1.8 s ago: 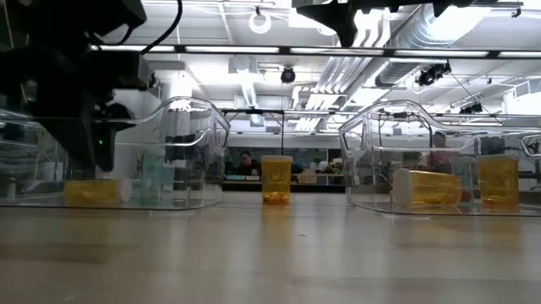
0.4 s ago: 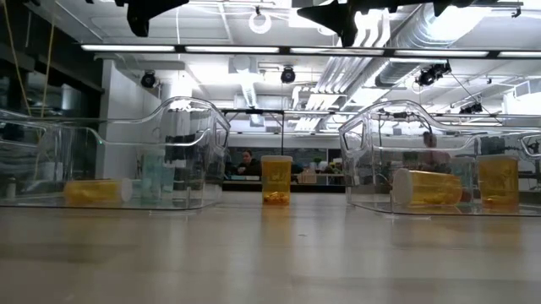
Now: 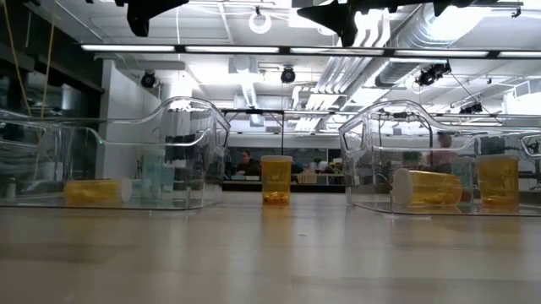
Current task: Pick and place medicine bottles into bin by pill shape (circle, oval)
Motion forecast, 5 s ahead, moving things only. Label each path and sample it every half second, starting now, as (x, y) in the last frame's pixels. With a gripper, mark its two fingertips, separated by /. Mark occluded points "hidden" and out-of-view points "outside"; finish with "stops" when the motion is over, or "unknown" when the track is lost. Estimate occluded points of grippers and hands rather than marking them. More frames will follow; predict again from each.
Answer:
amber pill bottle with white cap: (276, 180) (276, 180) (276, 180) (276, 180) (276, 180) (276, 180) (295, 113) (313, 47) (322, 8) (324, 5) (404, 60)
robot's left gripper: outside outside outside outside (189, 0)/outside (189, 0)/outside outside (191, 2)/outside (215, 1)/outside stops
robot's right gripper: outside/(296, 12) outside/(296, 13) (273, 41)/(276, 58) (270, 134)/(272, 139) (274, 164)/(274, 163) (275, 169)/(275, 168) (274, 151)/(274, 152) (313, 51)/(317, 62) outside/(328, 10) outside/(328, 9) (419, 28)/(415, 49)

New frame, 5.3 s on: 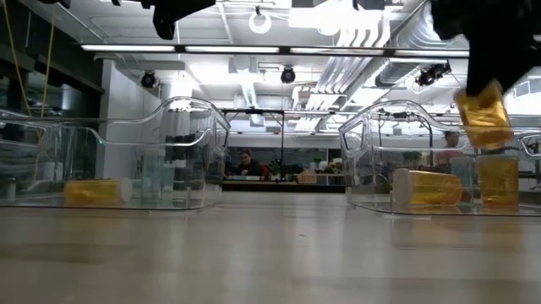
amber pill bottle with white cap: (483, 116) (495, 172) (495, 178) stops
robot's left gripper: outside outside outside outside outside outside outside (200, 49)/(208, 37) (145, 146)/(156, 141) (137, 164)/(150, 159) (139, 181)/(150, 177)
robot's right gripper: (469, 98)/(479, 107) (473, 157)/(498, 158) (475, 167)/(501, 166) (463, 154)/(504, 155) (364, 39)/(381, 62) outside/(293, 21) outside/(285, 9) outside/(286, 12) outside/(286, 20) stops

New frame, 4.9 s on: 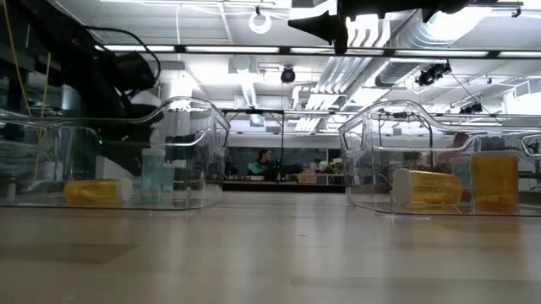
robot's left gripper: (140, 174)/(152, 169) (149, 184)/(157, 182) (156, 183)/(166, 181) (160, 190)/(170, 189) (172, 190)/(177, 189) (177, 187)/(179, 186) (181, 184)/(181, 184) (172, 189)/(177, 189) (172, 184)/(184, 186) (177, 188)/(191, 190) (183, 185)/(195, 186)

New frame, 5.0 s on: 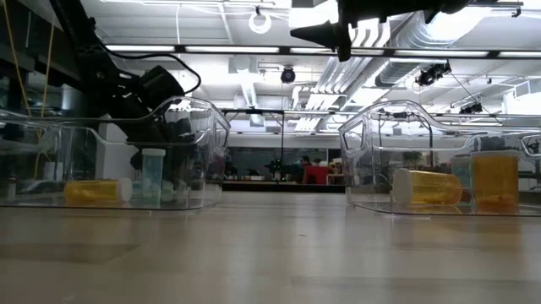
pale green bottle with red pills: (155, 179) (155, 179) (157, 174) (167, 150) (226, 66) (265, 46) (280, 44) (284, 40) (285, 39) (289, 39) (309, 41)
robot's left gripper: (183, 185)/(195, 186) (185, 185)/(193, 186) (187, 185)/(192, 185) (204, 152)/(208, 150) (237, 70)/(237, 63) (271, 61)/(271, 54) (286, 56)/(287, 49) (291, 51)/(291, 43) stops
robot's right gripper: outside/(290, 33) (284, 0)/(290, 34) outside/(290, 34) outside/(290, 34) (285, 8)/(290, 41) (281, 5)/(285, 34) (274, 13)/(279, 42) (273, 11)/(277, 40) (274, 17)/(276, 33) (274, 20)/(276, 32) (274, 16)/(275, 27)

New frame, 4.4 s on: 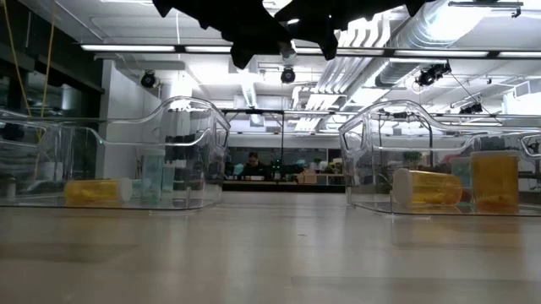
pale green bottle with red pills: (285, 39) (305, 40) (325, 42) (354, 51) (397, 72) (450, 142) (461, 182) (457, 198) stops
robot's left gripper: (291, 50)/(291, 42) (291, 50)/(292, 41) (264, 58)/(265, 43) outside outside outside outside outside outside outside (208, 8)/outside
robot's right gripper: (275, 21)/(276, 33) (274, 19)/(275, 29) (292, 21)/(292, 30) (341, 38)/(341, 48) (378, 55)/(377, 68) (424, 134)/(422, 141) (434, 177)/(429, 182) (422, 127)/(412, 143) outside/(333, 19) outside outside

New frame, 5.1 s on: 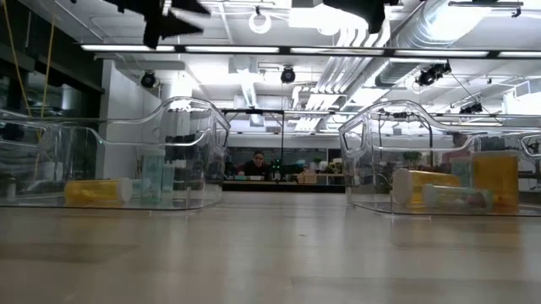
teal translucent pill bottle: (167, 182) (167, 182) (167, 182) (167, 182) (167, 182) (167, 182) (195, 108) (223, 35) (235, 6) (225, 11) (160, 64)
robot's left gripper: (205, 25)/(211, 10) (174, 125)/(190, 120) (165, 160)/(183, 160) (162, 174)/(177, 175) (164, 173)/(176, 173) (169, 172)/(176, 173) (184, 153)/(190, 152) (231, 40)/(233, 32) (233, 5)/outside (233, 3)/outside (155, 59)/(149, 51)
robot's right gripper: outside/(322, 1) outside/(323, 4) outside/(323, 7) outside/(323, 8) outside/(324, 12) stops

